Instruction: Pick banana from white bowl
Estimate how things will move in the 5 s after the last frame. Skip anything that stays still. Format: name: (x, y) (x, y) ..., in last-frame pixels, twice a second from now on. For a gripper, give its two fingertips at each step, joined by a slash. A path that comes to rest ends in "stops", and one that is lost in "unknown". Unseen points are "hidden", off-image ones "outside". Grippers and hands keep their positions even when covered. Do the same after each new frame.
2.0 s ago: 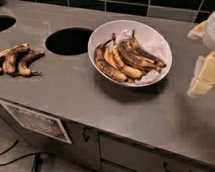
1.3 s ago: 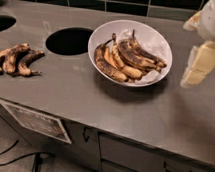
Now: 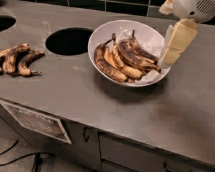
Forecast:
robot gripper: (162, 66)/(161, 11) (152, 63)/(156, 12) (139, 59)/(147, 15) (134, 60)/(144, 17) (128, 63)/(142, 23) (126, 64)/(141, 25) (123, 66)/(138, 28) (120, 66)/(135, 31) (120, 64)/(134, 35) (120, 63)/(133, 37) (120, 63)/(133, 39)

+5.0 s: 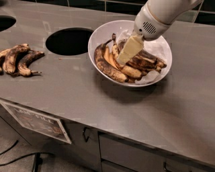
robot gripper: (120, 63)/(133, 39) (122, 64)/(134, 40) (123, 65)/(135, 41) (125, 62)/(133, 47) (123, 65)/(134, 42) (121, 67)/(135, 38) (123, 64)/(133, 43) (122, 65)/(133, 42) (123, 64)/(132, 45) (124, 62)/(131, 49) (125, 62)/(131, 49)

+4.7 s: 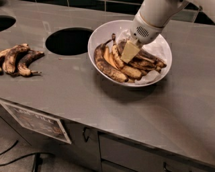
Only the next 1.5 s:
dark overripe banana: (134, 56) (134, 56) (133, 53) (141, 48)
robot gripper: (125, 62)/(131, 49) (125, 62)/(131, 49) (124, 59)/(131, 47) (131, 54)/(138, 42)

